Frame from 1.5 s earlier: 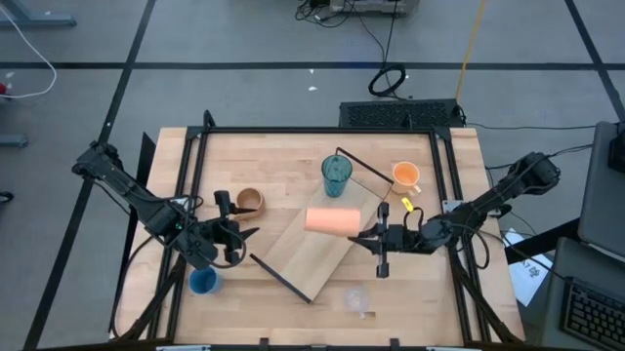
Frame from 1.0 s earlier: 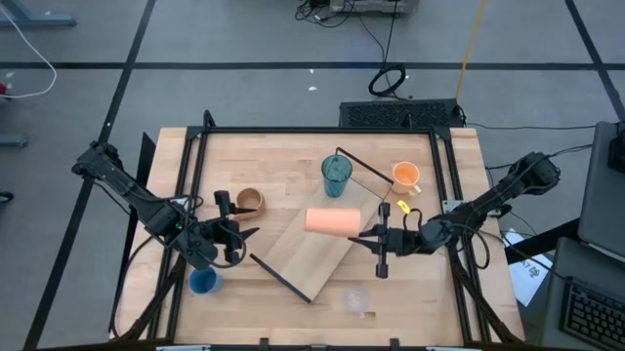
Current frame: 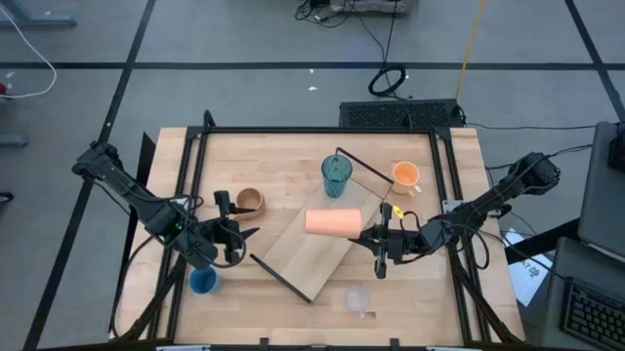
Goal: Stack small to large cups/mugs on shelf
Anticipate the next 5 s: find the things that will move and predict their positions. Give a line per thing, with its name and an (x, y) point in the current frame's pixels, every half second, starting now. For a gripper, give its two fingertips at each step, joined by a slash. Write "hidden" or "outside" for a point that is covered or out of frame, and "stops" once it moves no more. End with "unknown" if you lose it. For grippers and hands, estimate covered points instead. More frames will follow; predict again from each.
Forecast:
tall salmon cup: (333, 222) (332, 214) (330, 207) (332, 200) (341, 196) (346, 193) hidden hidden hidden hidden hidden
robot's right gripper: (348, 237)/(348, 237) (348, 237)/(348, 237) (347, 224)/(347, 224) (343, 214)/(343, 214) (350, 204)/(350, 204) (366, 210)/(366, 210) (371, 204)/(371, 204) (362, 207)/(362, 207) (361, 202)/(361, 202) (359, 202)/(359, 202) (365, 203)/(365, 202)

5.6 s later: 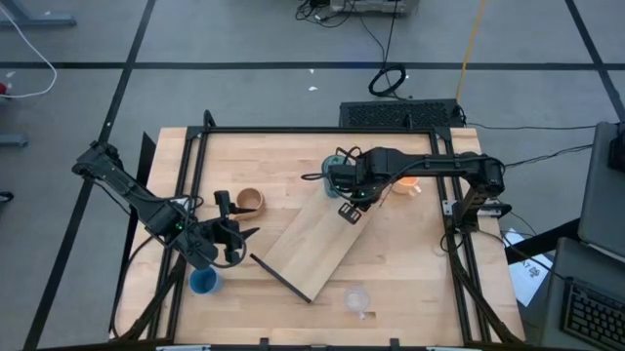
robot's right gripper: (361, 203)/(363, 201) (356, 202)/(359, 199) (354, 198)/(357, 195) (354, 197)/(357, 194) (354, 195)/(356, 192) (356, 202)/(358, 198) (361, 216)/(364, 212) (388, 224)/(391, 221) (398, 229)/(401, 227) (400, 223)/(403, 221) (406, 221)/(410, 218)

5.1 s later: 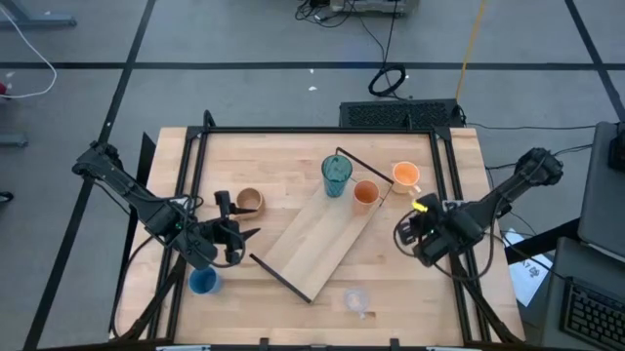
light orange mug: (405, 177) (405, 177) (405, 177) (405, 177) (404, 178) (403, 178) (403, 177) (403, 171) (399, 156) (383, 147) (360, 172)
robot's right gripper: (410, 217)/(416, 215) (414, 207)/(429, 201) (410, 198)/(425, 193) (410, 193)/(425, 187) (411, 189)/(418, 185) (410, 190)/(413, 189) (410, 190)/(413, 189) (409, 187)/(411, 186) (406, 170)/(408, 169) (396, 158)/(398, 156) (371, 185)/(373, 182)

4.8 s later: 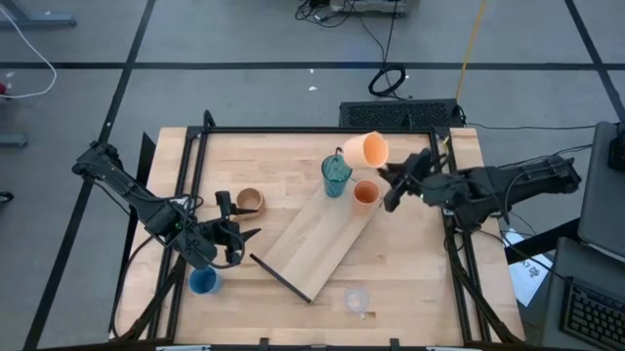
light orange mug: (365, 151) (354, 195) (347, 212) (345, 215) (344, 216) (343, 218) (334, 222) (325, 226) (318, 227) stops
robot's left gripper: (259, 211)/(261, 229) (259, 211)/(261, 229) (259, 211)/(261, 229) (259, 211)/(261, 229) (259, 211)/(262, 229) (260, 212)/(263, 230) (260, 212)/(263, 230) (267, 221)/(267, 240) (267, 216)/(268, 234) (276, 220)/(274, 239) (303, 238)/(294, 254)
robot's right gripper: (378, 167)/(380, 165) (369, 207)/(370, 204) (363, 220)/(364, 217) (363, 215)/(364, 212) (364, 217)/(365, 214) (363, 218)/(365, 216) (363, 218)/(365, 216) (349, 230)/(351, 227) (333, 233)/(335, 230) stops

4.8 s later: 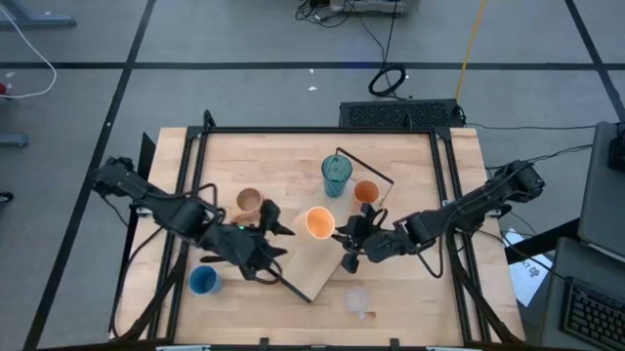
light orange mug: (316, 224) (318, 229) (317, 231) (317, 234) (316, 233) (313, 230) (302, 218) (296, 203) (308, 204) (316, 208) (318, 208)
robot's left gripper: (295, 233)/(288, 250) (315, 234)/(305, 249) (319, 235)/(309, 247) (312, 243)/(312, 244) (311, 243)/(311, 243) (309, 244)/(308, 245) (294, 233)/(293, 234) (292, 212)/(292, 212) (301, 218)/(300, 218) (308, 218)/(307, 219) (310, 218)/(309, 219)
robot's right gripper: (331, 233)/(332, 230) (335, 236)/(335, 233) (336, 238)/(336, 235) (334, 239)/(334, 234) (329, 242)/(332, 221) (338, 240)/(342, 218) (351, 245)/(358, 223) (359, 254)/(367, 232) (362, 260)/(369, 238) stops

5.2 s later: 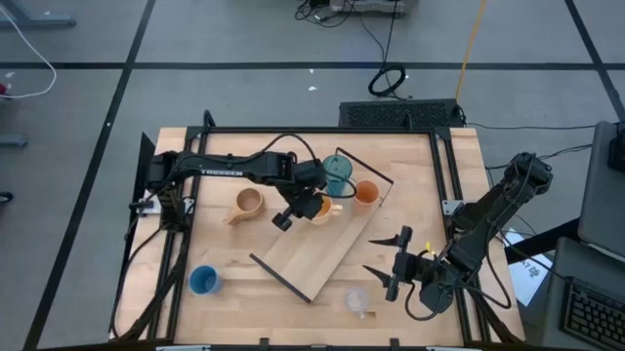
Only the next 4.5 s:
robot's left gripper: (311, 218)/(311, 218) (312, 216)/(311, 217) (310, 216)/(308, 218) (311, 216)/(306, 221) (309, 217)/(304, 223) (306, 208)/(301, 215) (283, 194)/(279, 202) (263, 204)/(259, 213) (241, 205)/(238, 214) (243, 224)/(239, 233)

